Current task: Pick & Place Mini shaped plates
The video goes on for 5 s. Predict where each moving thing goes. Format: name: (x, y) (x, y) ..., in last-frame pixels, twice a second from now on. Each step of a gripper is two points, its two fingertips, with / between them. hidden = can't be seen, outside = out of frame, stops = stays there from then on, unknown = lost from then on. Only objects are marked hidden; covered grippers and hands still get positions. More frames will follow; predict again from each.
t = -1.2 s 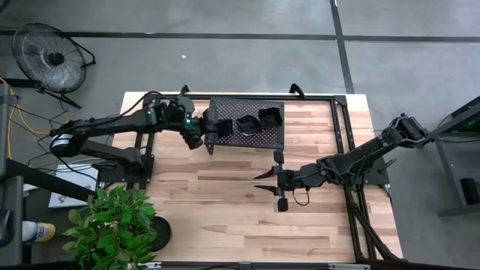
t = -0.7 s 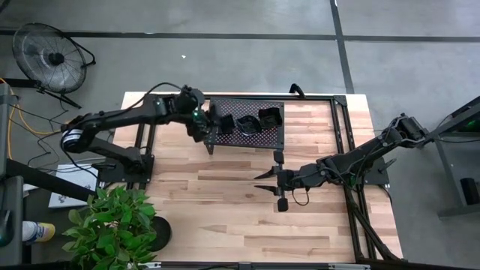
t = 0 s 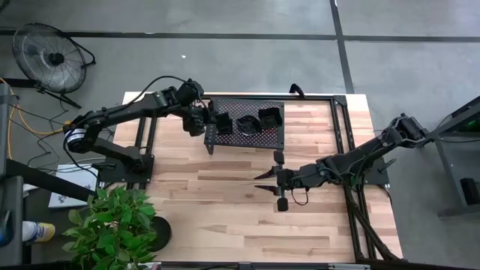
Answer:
robot's left gripper: (217, 121)/(217, 121) (219, 122)/(219, 122) (220, 121)/(220, 121) (221, 120)/(221, 120) (221, 120)/(221, 120) (222, 119)/(219, 121) (222, 117)/(219, 119) (222, 117)/(218, 119) (220, 117)/(217, 119) (217, 117)/(213, 119) (208, 115)/(206, 119)

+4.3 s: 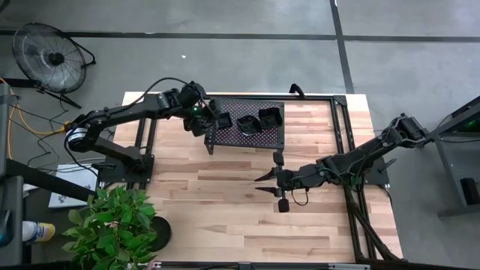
robot's left gripper: (219, 117)/(216, 119) (211, 115)/(208, 118) (202, 125)/(202, 126) (193, 128)/(193, 128) (195, 123)/(195, 123) (191, 123)/(191, 123) (189, 128)/(189, 128) (189, 129)/(189, 129) (191, 134)/(191, 134) (192, 141)/(192, 141) (192, 139)/(192, 139)
robot's right gripper: (255, 188)/(254, 182) (255, 189)/(254, 182) (266, 180)/(266, 174) (287, 167)/(289, 162) (303, 148)/(304, 142) (303, 149)/(304, 145) (300, 152)/(300, 147) (297, 149)/(298, 145) stops

